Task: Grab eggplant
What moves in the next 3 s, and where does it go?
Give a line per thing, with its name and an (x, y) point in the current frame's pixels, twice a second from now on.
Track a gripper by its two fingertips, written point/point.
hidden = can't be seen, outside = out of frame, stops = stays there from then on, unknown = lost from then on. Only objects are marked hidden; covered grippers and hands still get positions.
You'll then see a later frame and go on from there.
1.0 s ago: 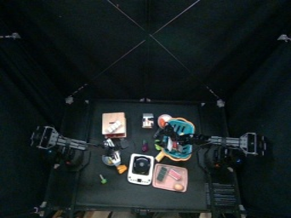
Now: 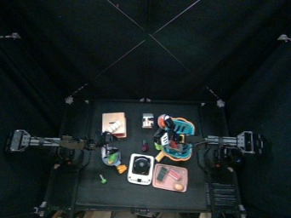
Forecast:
robot's left gripper: (122, 140)/(122, 151) (116, 140)/(116, 151) (116, 142)/(116, 153) (116, 142)/(115, 153) (116, 142)/(115, 153) (116, 145)/(114, 156) (113, 144)/(112, 155)
robot's right gripper: (151, 140)/(156, 136) (143, 147)/(150, 143) (142, 147)/(150, 144) (139, 147)/(147, 144) stops

